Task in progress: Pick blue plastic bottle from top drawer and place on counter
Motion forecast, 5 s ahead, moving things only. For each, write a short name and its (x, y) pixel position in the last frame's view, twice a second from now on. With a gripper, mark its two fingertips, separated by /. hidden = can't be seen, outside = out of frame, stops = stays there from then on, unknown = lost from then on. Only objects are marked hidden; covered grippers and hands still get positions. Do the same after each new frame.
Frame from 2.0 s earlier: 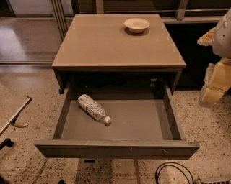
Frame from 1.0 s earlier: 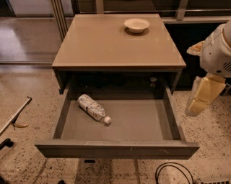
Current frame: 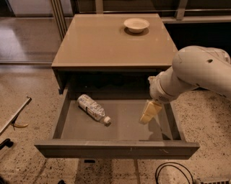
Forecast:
plastic bottle with blue-white label: (93, 109) (93, 109) (93, 109) (93, 109) (93, 109) (93, 109) (90, 109) (89, 110) (89, 111) (96, 106) (104, 100)
robot gripper with yellow fingers: (142, 122)/(149, 79) (130, 127)/(139, 90) (121, 132)/(132, 99) (111, 134)/(125, 103) (100, 135)/(115, 104) (91, 135)/(108, 104) (86, 133)/(100, 107) (88, 128)/(98, 111) (93, 124)/(100, 112) (102, 118)/(109, 105) (111, 113)/(117, 98)

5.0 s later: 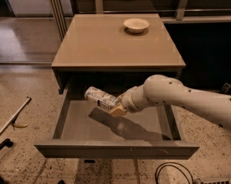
plastic bottle with blue-white label: (104, 100) (103, 90) (102, 80) (101, 71) (100, 65) (99, 60) (102, 60) (103, 49) (108, 44) (113, 42) (116, 41)
robot gripper with yellow fingers: (111, 113)/(117, 98) (111, 103)/(117, 87) (112, 92)/(116, 76) (111, 84)/(115, 67) (108, 78)/(113, 62) (105, 72)/(110, 57) (106, 72)/(112, 57) (108, 64)/(114, 50) (111, 59)/(117, 45) (115, 55)/(122, 42) (118, 54)/(124, 41)

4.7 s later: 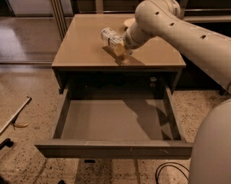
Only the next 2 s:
plastic bottle with blue-white label: (115, 41) (116, 42) (118, 43) (120, 44) (121, 44)
robot gripper with yellow fingers: (117, 54)/(123, 41) (119, 54)/(125, 41) (121, 54)/(127, 42) (121, 56)/(129, 41) (118, 58)/(129, 37)

